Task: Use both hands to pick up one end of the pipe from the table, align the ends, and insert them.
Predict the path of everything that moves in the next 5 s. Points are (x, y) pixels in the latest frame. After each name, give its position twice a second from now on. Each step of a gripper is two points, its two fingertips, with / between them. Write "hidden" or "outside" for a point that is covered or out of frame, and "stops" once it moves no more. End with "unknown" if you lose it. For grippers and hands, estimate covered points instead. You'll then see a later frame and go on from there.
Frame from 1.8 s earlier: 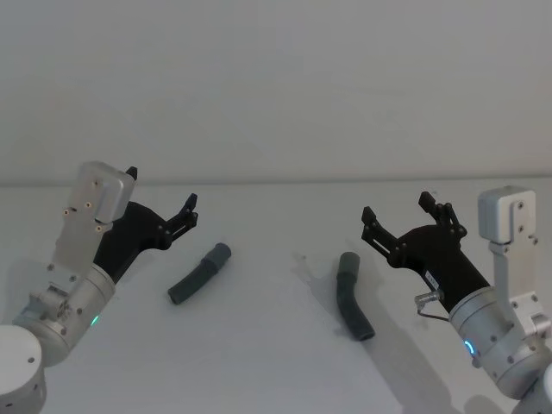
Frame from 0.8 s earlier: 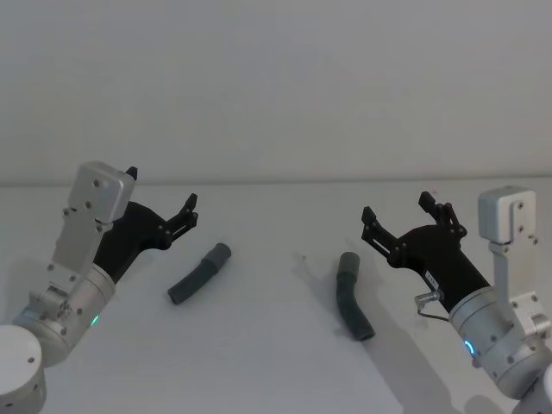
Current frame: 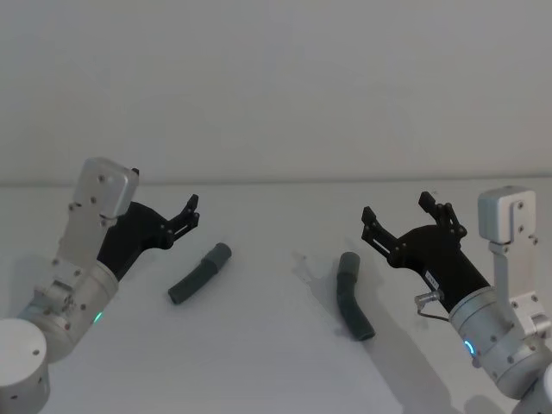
robot's left gripper: (136, 179)/(192, 206) (150, 195)/(202, 219) (176, 205)/(223, 231) (186, 217)/(231, 243) (180, 232)/(226, 258) (181, 237)/(225, 263) (187, 246)/(230, 274) (196, 254)/(225, 273) (203, 260)/(218, 270) stops
robot's right gripper: (363, 216)/(419, 200) (363, 216)/(419, 200) (363, 216)/(419, 200) (363, 216)/(419, 200) (363, 216)/(419, 200) (363, 216)/(419, 200) (363, 216)/(419, 200) (363, 216)/(419, 200) (363, 216)/(419, 200) (357, 231)/(411, 215) (330, 264)/(381, 245)

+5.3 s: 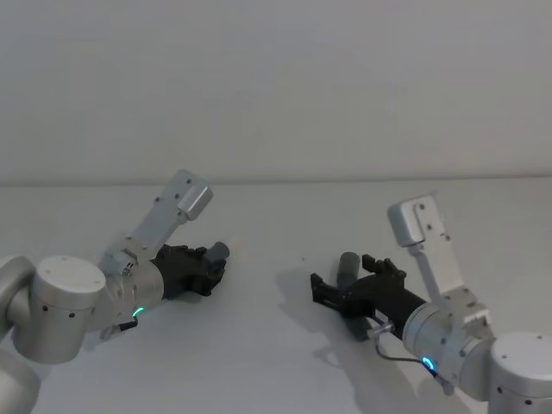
gray corrugated pipe with white connector: (202, 269) (202, 269) (202, 269) (202, 269) (202, 269) (202, 269) (203, 267) (206, 255) (211, 232) (215, 209) (218, 191)
gray corrugated pipe: (348, 297) (348, 297) (348, 297) (347, 296) (345, 295) (342, 293) (341, 292) (341, 292) (344, 288) (355, 271) (372, 241)
robot's left gripper: (203, 260)/(218, 270) (203, 260)/(218, 270) (203, 260)/(218, 270) (203, 260)/(218, 270) (203, 260)/(218, 270) (203, 260)/(218, 270) (203, 260)/(218, 270) (210, 246)/(224, 260) (221, 223)/(231, 240) (226, 204)/(232, 224) (229, 186)/(232, 207)
robot's right gripper: (310, 286)/(359, 265) (302, 296)/(351, 273) (308, 300)/(356, 279) (310, 306)/(357, 286) (319, 302)/(348, 291) (328, 300)/(339, 296) (329, 301)/(339, 297) (329, 301)/(340, 297) (330, 300)/(341, 296) (343, 279)/(354, 274) (359, 246)/(371, 241)

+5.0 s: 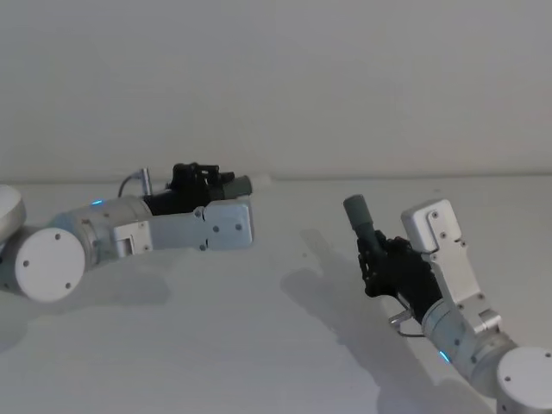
gray corrugated pipe with white connector: (218, 191) (220, 176) (228, 178) (236, 180) (242, 179) (244, 172) (247, 166) (249, 162) stops
gray corrugated pipe: (372, 241) (386, 223) (391, 224) (395, 225) (395, 227) (388, 228) (381, 230) (372, 228) (363, 221) (373, 205) (384, 187)
robot's left gripper: (229, 186)/(232, 207) (235, 171)/(234, 191) (247, 168)/(243, 186) (257, 181)/(252, 196) (259, 185)/(254, 199) (262, 171)/(261, 189) (263, 161)/(264, 181) stops
robot's right gripper: (359, 246)/(371, 241) (373, 229)/(384, 221) (379, 230)/(388, 221) (384, 232)/(392, 222) (383, 233)/(390, 223) (377, 237)/(384, 227) (368, 243)/(374, 232) (357, 234)/(363, 223) (349, 230)/(354, 219) (362, 211)/(365, 200) (369, 194)/(373, 183)

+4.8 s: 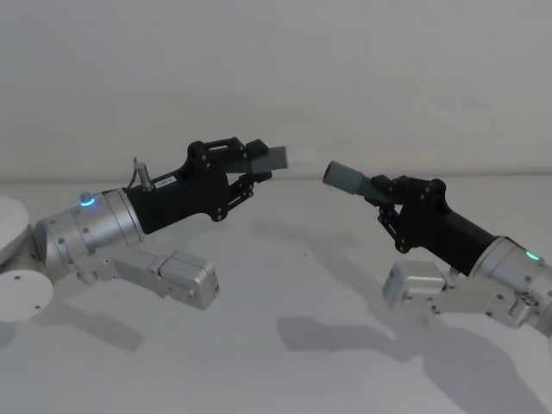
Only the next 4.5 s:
gray corrugated pipe: (380, 191) (390, 182) (396, 176) (393, 176) (388, 172) (381, 169) (377, 166) (373, 164) (368, 163) (364, 162)
robot's right gripper: (366, 198)/(370, 187) (377, 190)/(381, 179) (387, 182)/(389, 172) (380, 186)/(382, 175) (374, 182)/(376, 172) (366, 180)/(367, 169) (362, 176)/(363, 165) (358, 175)/(358, 163) (351, 174)/(351, 163) (348, 174)/(348, 163)

